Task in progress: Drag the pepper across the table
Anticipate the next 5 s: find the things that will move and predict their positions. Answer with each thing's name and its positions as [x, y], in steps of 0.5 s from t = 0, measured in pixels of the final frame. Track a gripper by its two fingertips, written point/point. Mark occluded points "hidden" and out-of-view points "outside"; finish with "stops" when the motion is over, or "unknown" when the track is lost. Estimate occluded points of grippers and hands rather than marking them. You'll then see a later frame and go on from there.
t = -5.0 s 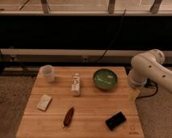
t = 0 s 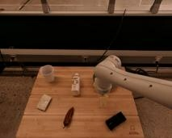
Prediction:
robot's right gripper: [102, 107]/[94, 89] [99, 108]/[91, 90] [96, 110]/[87, 92] [92, 111]/[82, 95] [88, 112]/[76, 97] [85, 114]/[73, 99] [82, 115]/[68, 102] [81, 116]/[66, 104] [80, 117]/[66, 105] [80, 117]/[66, 106] [80, 118]/[66, 106]

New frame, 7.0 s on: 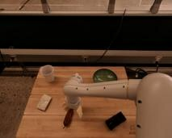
dark red chili pepper: [69, 117] [69, 117] [69, 117] [69, 117] [69, 117] [69, 117] [69, 117] [68, 117] [68, 117] [71, 119] [75, 121]
robot's right gripper: [79, 118]/[63, 109] [77, 118]/[62, 110] [77, 119]/[61, 111] [78, 119]/[62, 110] [79, 118]/[63, 110] [79, 118]/[63, 109] [80, 117]/[64, 109] [76, 116]/[67, 111] [72, 114]/[71, 113] [75, 115]/[74, 115] [79, 116]/[78, 116]

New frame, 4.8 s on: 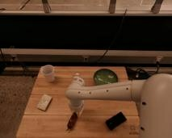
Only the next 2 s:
dark red chili pepper: [73, 121] [78, 122] [81, 122] [84, 123] [85, 123]
robot's right gripper: [76, 116]/[75, 115] [80, 117]/[79, 116] [85, 118]/[84, 118] [87, 118]/[86, 118] [88, 118]/[87, 118]

